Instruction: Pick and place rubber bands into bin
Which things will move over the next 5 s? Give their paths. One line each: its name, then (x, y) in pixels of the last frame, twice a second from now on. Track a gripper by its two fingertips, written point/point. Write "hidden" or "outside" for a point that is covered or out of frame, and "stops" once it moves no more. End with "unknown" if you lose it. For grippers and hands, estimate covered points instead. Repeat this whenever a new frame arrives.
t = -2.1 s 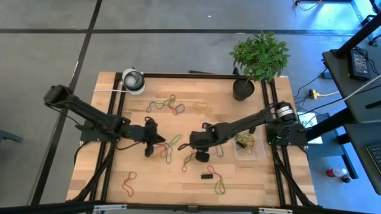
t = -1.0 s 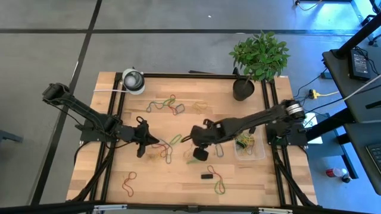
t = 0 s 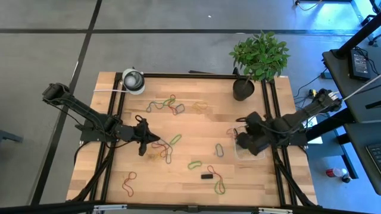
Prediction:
red rubber band: (235, 131) (249, 133) (248, 138) (247, 142) hidden hidden hidden (248, 145) stops
robot's left gripper: (160, 139)/(160, 139) (162, 134)/(162, 134) (162, 130)/(162, 130) (161, 129)/(162, 129) (162, 131)/(162, 131) (162, 134)/(162, 134) (162, 134)/(162, 134) (162, 131)/(162, 131) (162, 130)/(162, 130) (162, 127)/(162, 127) (163, 130)/(163, 130)
robot's right gripper: (245, 127)/(245, 127) (260, 129)/(261, 129) (247, 141)/(247, 141) (248, 143)/(250, 142) (242, 138)/(246, 136) (208, 125)/(209, 124) (197, 115)/(200, 113) (197, 112)/(201, 108) (199, 117)/(199, 117) (206, 120)/(206, 120) (235, 130)/(235, 130)

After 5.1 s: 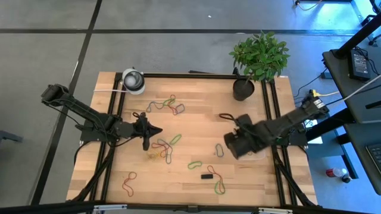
robot's left gripper: (163, 130)/(163, 131) (164, 131)/(164, 131) (167, 133)/(167, 133) (179, 142)/(179, 142) (179, 142)/(179, 142) (179, 143)/(179, 143) (158, 137)/(158, 137) (155, 136)/(156, 139) (159, 138)/(159, 142) (160, 141)/(160, 141) (167, 134)/(167, 134)
robot's right gripper: (240, 131)/(240, 131) (254, 147)/(254, 147) (253, 146)/(253, 146) (249, 146)/(249, 146) (249, 146)/(252, 143) (251, 141)/(252, 140) (245, 142)/(245, 141) (238, 135)/(238, 134) (232, 136)/(233, 136) (233, 138)/(233, 137) (229, 130)/(229, 130)

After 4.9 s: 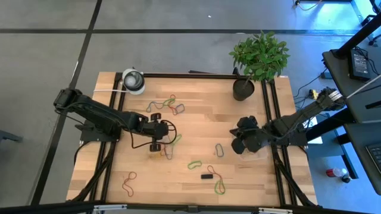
gray-blue rubber band: (168, 147) (175, 134) (195, 134) (238, 137) (252, 145) (249, 145) (247, 145) stops
robot's left gripper: (166, 135)/(166, 135) (175, 128)/(175, 128) (198, 127)/(198, 127) (241, 137)/(241, 137) (256, 139)/(256, 139) (247, 141)/(248, 143) (240, 137)/(241, 143) (216, 146)/(216, 146) (178, 134)/(179, 137) (173, 137)/(174, 142) (194, 148)/(194, 148)
robot's right gripper: (230, 132)/(230, 132) (227, 121)/(227, 121) (233, 114)/(233, 114) (234, 117)/(234, 117) (235, 119)/(235, 119) (235, 120)/(235, 120) (236, 119)/(236, 119) (238, 116)/(238, 116) (237, 112)/(237, 112) (235, 111)/(235, 111) (232, 113)/(232, 113)

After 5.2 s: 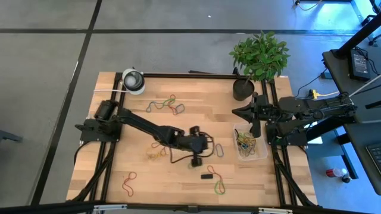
robot's left gripper: (208, 147)/(208, 147) (244, 146)/(244, 146) (245, 139)/(245, 142) (225, 135)/(225, 137) (197, 134)/(197, 134) (173, 128)/(173, 128) (163, 130)/(163, 130) (162, 133)/(162, 133) (162, 133)/(162, 133) (162, 133)/(162, 133) (164, 127)/(164, 127)
robot's right gripper: (232, 112)/(232, 112) (233, 114)/(233, 114) (234, 121)/(234, 121) (238, 120)/(238, 120) (236, 127)/(236, 127) (222, 145)/(222, 145) (213, 165)/(213, 164) (211, 168)/(212, 164) (211, 167)/(211, 166) (210, 150)/(210, 150) (244, 123)/(244, 123)

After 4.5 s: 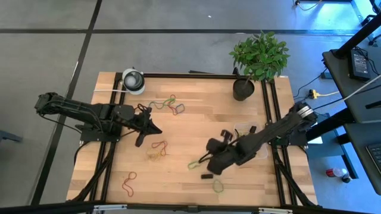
robot's left gripper: (162, 133)/(162, 133) (164, 127)/(164, 127) (165, 121)/(165, 122) (165, 120)/(165, 121) (165, 121)/(165, 121) (165, 121)/(165, 121) (165, 121)/(165, 121) (164, 121)/(164, 123) (162, 122)/(162, 124) stops
robot's right gripper: (210, 150)/(210, 150) (244, 123)/(244, 123) (254, 135)/(254, 135) (248, 144)/(249, 143) (251, 142)/(254, 138) (249, 142)/(252, 138) (238, 144)/(240, 140) (215, 149)/(216, 148) (206, 174)/(208, 168) (209, 180)/(211, 173) (206, 173)/(206, 173)

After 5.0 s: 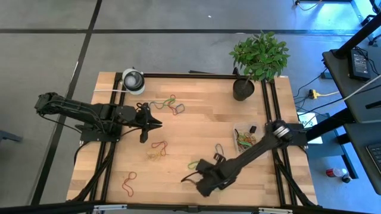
gray-blue rubber band: (155, 106) (155, 106) (155, 106) (155, 106) (155, 106) hidden (155, 106) (155, 106) (155, 106) (167, 108) (202, 131)
robot's left gripper: (162, 124)/(162, 126) (164, 122)/(164, 124) (164, 121)/(164, 123) (164, 118)/(164, 121) (162, 110)/(164, 114) (159, 103)/(164, 109) (155, 100)/(157, 107) (153, 101)/(153, 107) (154, 106)/(154, 106) (160, 110)/(160, 110) (200, 127)/(200, 127)
robot's right gripper: (206, 173)/(206, 173) (228, 148)/(228, 148) (256, 144)/(256, 144) (255, 147)/(257, 143) (251, 148)/(255, 141) (242, 136)/(247, 129) (240, 131)/(246, 126) (239, 127)/(245, 123) (240, 126)/(246, 122) (243, 126)/(249, 122) (243, 126)/(249, 121)

